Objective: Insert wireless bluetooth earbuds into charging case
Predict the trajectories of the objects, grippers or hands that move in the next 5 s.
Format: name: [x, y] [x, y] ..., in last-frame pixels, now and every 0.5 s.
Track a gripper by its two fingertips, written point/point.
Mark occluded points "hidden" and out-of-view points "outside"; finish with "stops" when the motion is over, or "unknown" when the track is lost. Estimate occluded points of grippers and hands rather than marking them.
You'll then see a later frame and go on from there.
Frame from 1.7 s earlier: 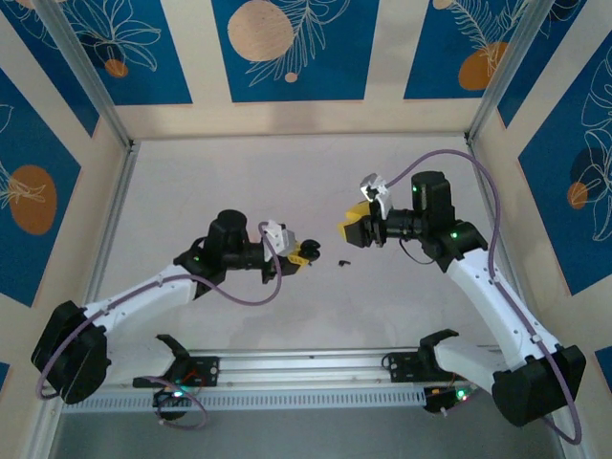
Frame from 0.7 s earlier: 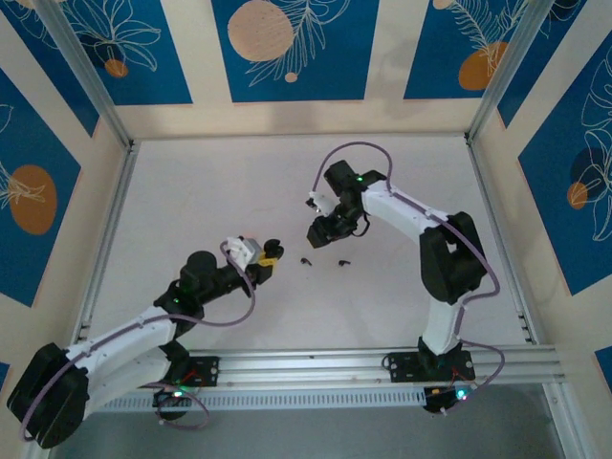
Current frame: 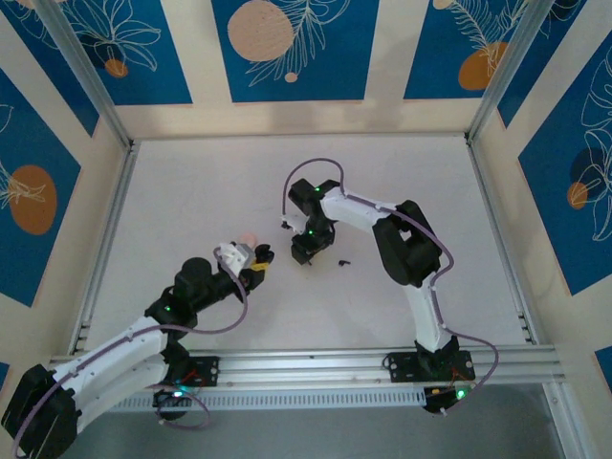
black charging case: [263, 254] [264, 256] [265, 258] [272, 259] [294, 251] [312, 243] [319, 240] stops
robot's left gripper: [261, 258]/[265, 262] [261, 259]/[265, 263] [261, 259]/[265, 264] [268, 264]/[272, 269] [289, 262]/[292, 266] [315, 244]/[318, 249] stops
robot's right gripper: [307, 258]/[316, 251] [306, 260]/[313, 253] [308, 257]/[313, 253] [314, 252]/[317, 250] [326, 233]/[329, 232] [333, 222]/[336, 220] [326, 227]/[328, 224] [320, 227]/[323, 225] [319, 229]/[321, 227] stops

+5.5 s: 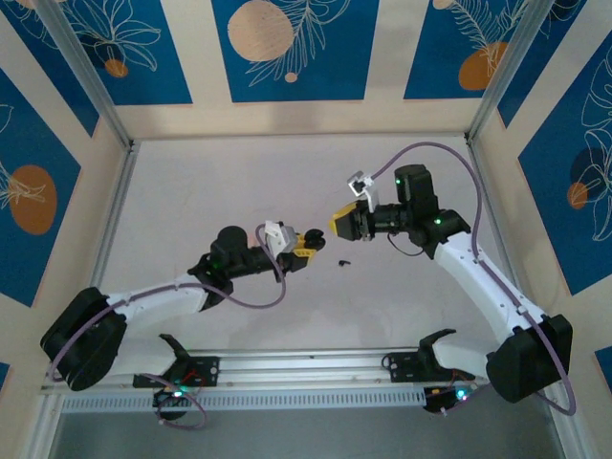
black charging case: [314, 240] [304, 249] [298, 251] [294, 253] stops
black earbud: [315, 245] [306, 253] [300, 256] [295, 257] stops
robot's left gripper: [312, 243]/[315, 250] [302, 251]/[305, 258] [292, 257]/[295, 263] stops
robot's right gripper: [333, 217]/[340, 212] [347, 226]/[355, 225] [350, 243]/[359, 241] [347, 254]/[357, 251] [347, 263]/[357, 260] [341, 268]/[351, 265] [347, 252]/[358, 250] [346, 258]/[357, 257] [340, 262]/[349, 261] stops

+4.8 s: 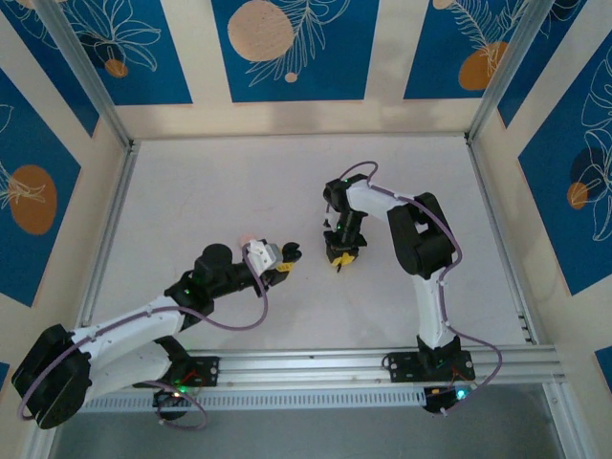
black charging case: [291, 253] [294, 256] [298, 257] [309, 250] [313, 247] stops
black earbud: [293, 257] [296, 259] [301, 260] [311, 254] hidden hidden hidden hidden hidden [315, 250] [315, 250]
black earbud: [339, 267] [339, 260] [338, 255] hidden hidden hidden hidden hidden hidden [309, 249] [309, 249]
robot's left gripper: [288, 255]/[292, 262] [288, 255]/[292, 262] [296, 262]/[300, 268] [311, 254]/[315, 259] [313, 249]/[317, 255] stops
robot's right gripper: [342, 263]/[349, 262] [344, 260]/[347, 259] [344, 243]/[348, 243] [330, 234]/[333, 233] [326, 233]/[329, 231] [322, 236]/[328, 232] [318, 234]/[329, 228] [327, 223]/[337, 218] [336, 229]/[345, 228] [331, 234]/[342, 234] [323, 241]/[334, 242]

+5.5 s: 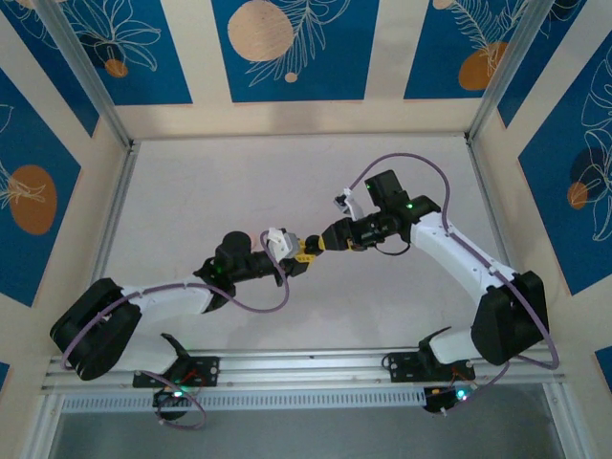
black charging case: [314, 246] [314, 246] [313, 246] [313, 245] [313, 244] [316, 242] [320, 238] [321, 238] [321, 240] [322, 234] [323, 225]
robot's left gripper: [312, 248]/[315, 255] [312, 248]/[315, 255] [311, 248]/[314, 255] [310, 248]/[313, 255] [310, 249]/[313, 256] [312, 244]/[315, 252] [319, 239]/[321, 247] [319, 240]/[321, 248] [318, 238]/[320, 247] [315, 236]/[318, 244] [318, 225]/[322, 228]
robot's right gripper: [325, 242]/[336, 242] [324, 232]/[332, 230] [317, 239]/[324, 237] [313, 241]/[319, 239] [313, 241]/[319, 239] [335, 218]/[345, 210] [329, 220]/[334, 216] [318, 225]/[322, 220] [322, 227]/[324, 221] [340, 215]/[346, 212] [357, 215]/[366, 215]

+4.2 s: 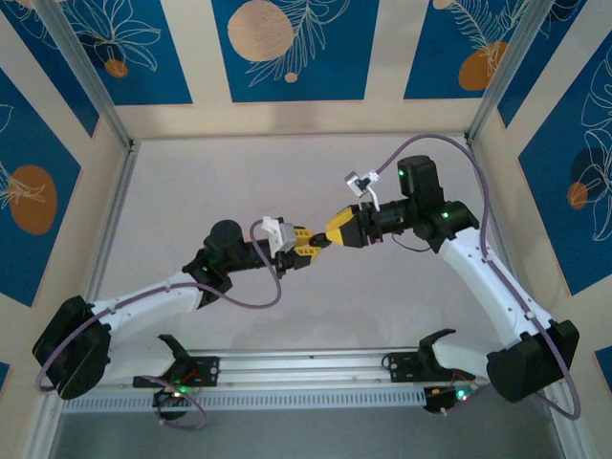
black charging case: [320, 241] [322, 230] [322, 223] [322, 223] [325, 232] [330, 238] [338, 235] stops
robot's left gripper: [318, 238]/[320, 247] [316, 229]/[320, 235] [318, 223]/[323, 223] [321, 229]/[326, 227] [322, 240]/[327, 237] [330, 241]/[335, 237] [339, 240]/[344, 237] [338, 240]/[346, 235] [330, 240]/[343, 234] [295, 212]/[312, 209] [194, 214]/[229, 211]
robot's right gripper: [327, 228]/[329, 222] [348, 211]/[356, 210] [358, 218]/[367, 219] [362, 225]/[371, 225] [362, 225]/[371, 225] [362, 225]/[371, 225] [362, 227]/[371, 226] [362, 227]/[371, 227] [362, 227]/[371, 227] [363, 225]/[374, 225] [382, 203]/[412, 207]

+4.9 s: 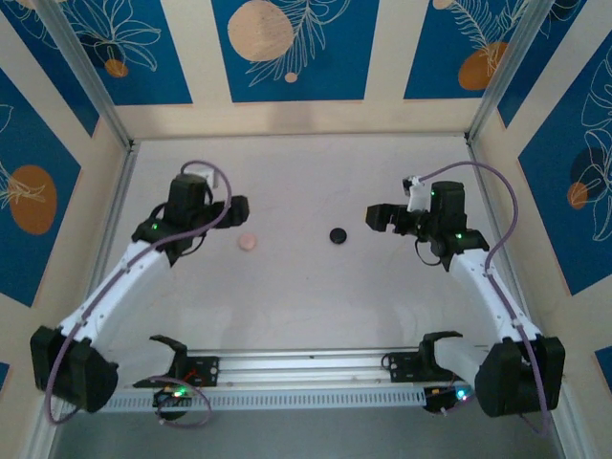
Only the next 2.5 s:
robot's left gripper: [206, 206]/[240, 203] [172, 236]/[207, 233] [182, 231]/[215, 232] [172, 217]/[206, 215] [177, 219]/[211, 218] [181, 219]/[214, 220]
robot's right gripper: [376, 207]/[405, 210] [404, 202]/[434, 208] [390, 208]/[418, 210] [391, 212]/[421, 213] stops

